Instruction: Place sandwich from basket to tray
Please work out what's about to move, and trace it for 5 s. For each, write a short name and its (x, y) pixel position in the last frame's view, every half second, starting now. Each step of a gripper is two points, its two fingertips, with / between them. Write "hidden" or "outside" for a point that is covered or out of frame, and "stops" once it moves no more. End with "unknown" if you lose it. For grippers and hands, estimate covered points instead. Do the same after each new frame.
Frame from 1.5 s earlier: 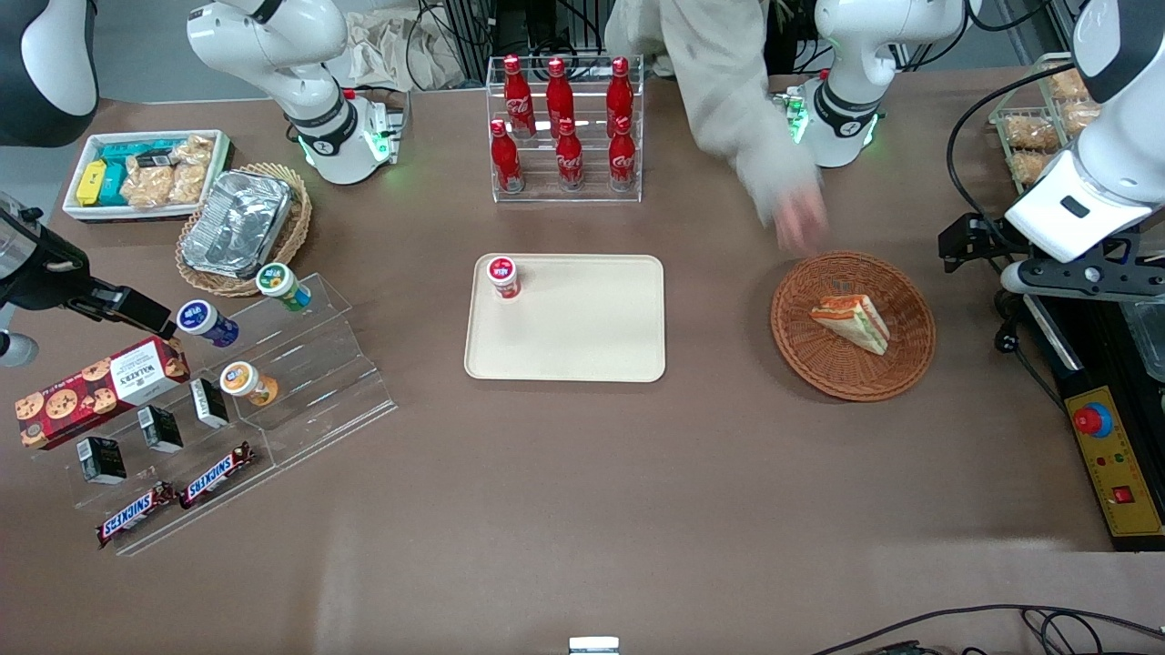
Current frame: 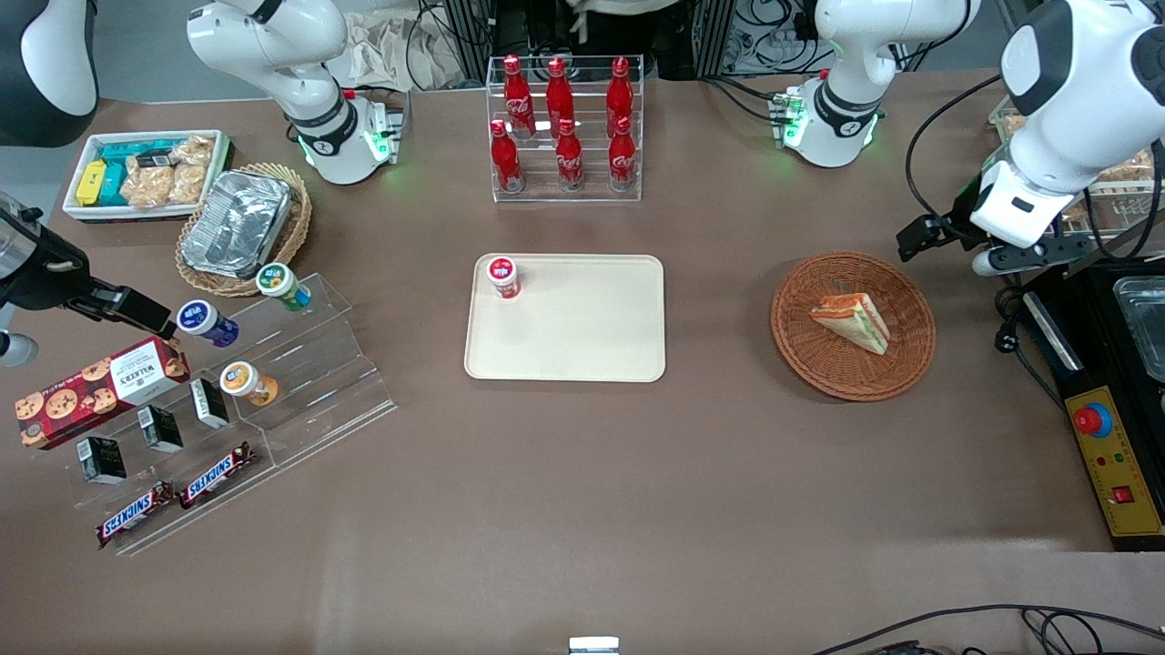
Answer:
wrapped triangular sandwich: (854, 322) (854, 322) (854, 322) (854, 322) (854, 322) (854, 322) (893, 301) (933, 279) (888, 272) (804, 291) (698, 325)
gripper: (903, 258)/(959, 248) (893, 277)/(935, 246) (870, 297)/(903, 265) (862, 320)/(889, 284) (849, 325)/(876, 290) (852, 326)/(866, 304) (898, 302)/(904, 292) (960, 263)/(968, 256) (909, 245)/(919, 241) (782, 251)/(792, 250) (688, 294)/(697, 295)

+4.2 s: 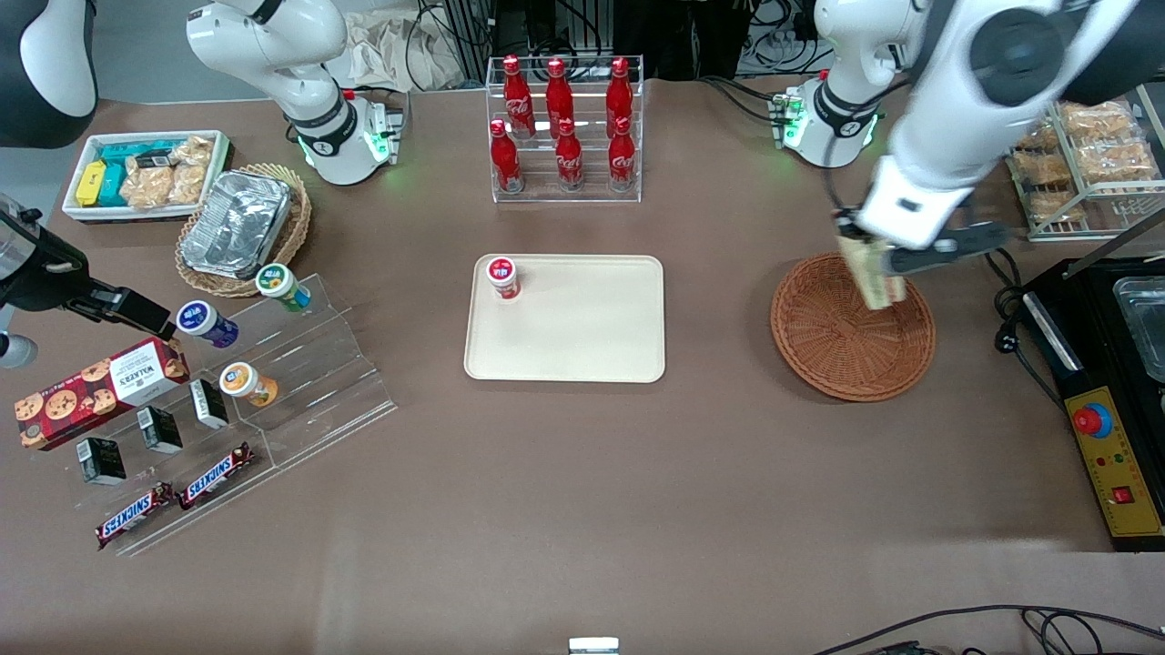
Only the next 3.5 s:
wrapped triangular sandwich: (872, 269) (767, 303) (678, 328) (643, 330) stops
gripper: (866, 240)/(876, 237) (741, 267)/(751, 267) (662, 298)/(670, 299) (630, 305)/(638, 305) (630, 315)/(636, 316) (642, 314)/(672, 315) (711, 314)/(772, 303) (822, 311)/(890, 302)

